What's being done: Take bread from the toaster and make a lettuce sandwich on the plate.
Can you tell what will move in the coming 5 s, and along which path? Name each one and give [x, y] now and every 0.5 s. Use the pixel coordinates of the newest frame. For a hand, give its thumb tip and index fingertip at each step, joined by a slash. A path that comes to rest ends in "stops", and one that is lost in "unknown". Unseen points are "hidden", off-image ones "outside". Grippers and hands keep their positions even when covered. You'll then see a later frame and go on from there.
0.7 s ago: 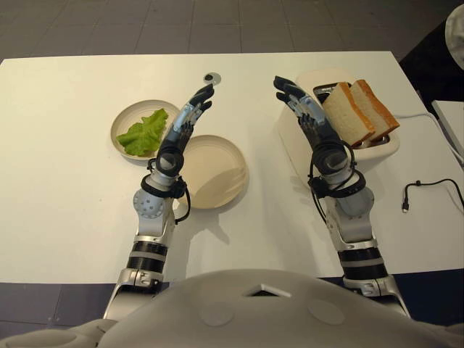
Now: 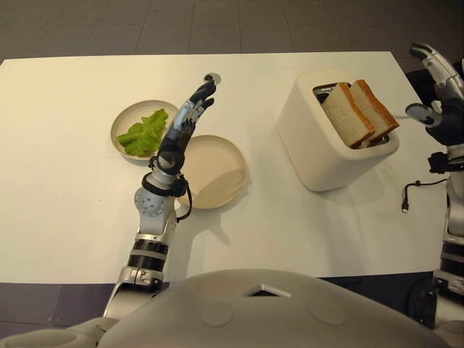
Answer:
slice of white bread: [366, 119] [378, 103] [397, 78] [341, 90] [219, 170] [226, 179] [231, 175] stops
slice of white bread: [344, 121] [348, 122] [353, 123] [354, 123] [354, 123] [354, 123] [354, 123] [354, 123] [354, 123] [354, 120] [357, 107]
green lettuce leaf: [144, 135] [144, 135] [144, 135] [145, 134] [157, 131] [187, 136] [217, 156] [226, 168] [223, 173] stops
round beige plate: [207, 172] [207, 172] [207, 172] [207, 172] [212, 174] [225, 176] [232, 175] stops
left robot hand: [165, 162]/[212, 81] [169, 159]/[211, 79] [169, 150]/[192, 81] [152, 135]/[138, 100] [153, 141]/[151, 106] [181, 143]/[186, 102] [215, 165]/[222, 123] [228, 181]/[234, 139] [218, 182]/[230, 137] stops
right robot hand: [407, 109]/[411, 46] [405, 96]/[418, 58] [403, 86]/[423, 67] outside [230, 160]/[230, 138] [244, 163]/[241, 124] [266, 140]/[269, 90] [276, 135]/[277, 80] [301, 135]/[299, 74] [374, 127]/[373, 80] [364, 107]/[372, 86]

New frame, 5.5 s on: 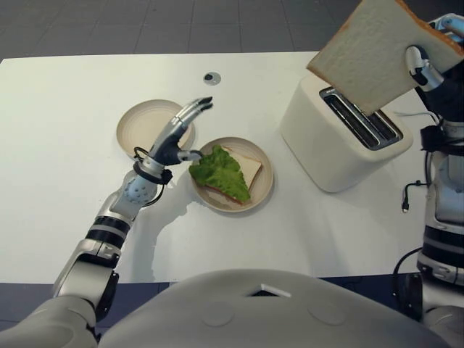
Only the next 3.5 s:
slice of white bread: [231, 175] [231, 176] [231, 178] [232, 177] [231, 173] [230, 166] [228, 133] [228, 123]
slice of white bread: [383, 49] [249, 142] [229, 169] [232, 170] [230, 166] [228, 158] [228, 126] [228, 115]
green lettuce leaf: [220, 173] [220, 177] [219, 179] [221, 176] [220, 173] [219, 167] [219, 135] [220, 125]
round beige plate: [232, 175] [232, 175] [232, 176] [233, 175] [231, 172] [231, 164] [228, 131] [227, 120]
left robot hand: [201, 155]/[212, 104] [148, 144]/[181, 76] [185, 176]/[223, 120] [219, 207]/[247, 173] [210, 211]/[237, 181] [200, 236]/[211, 229] [217, 177]/[227, 153] [191, 153]/[216, 101]
right robot hand: [412, 51]/[430, 25] [267, 134]/[272, 120] [241, 155]/[247, 145] [258, 155]/[252, 134] [298, 166]/[260, 112] [259, 225]/[248, 217] [253, 171]/[246, 152] [286, 138]/[262, 80]

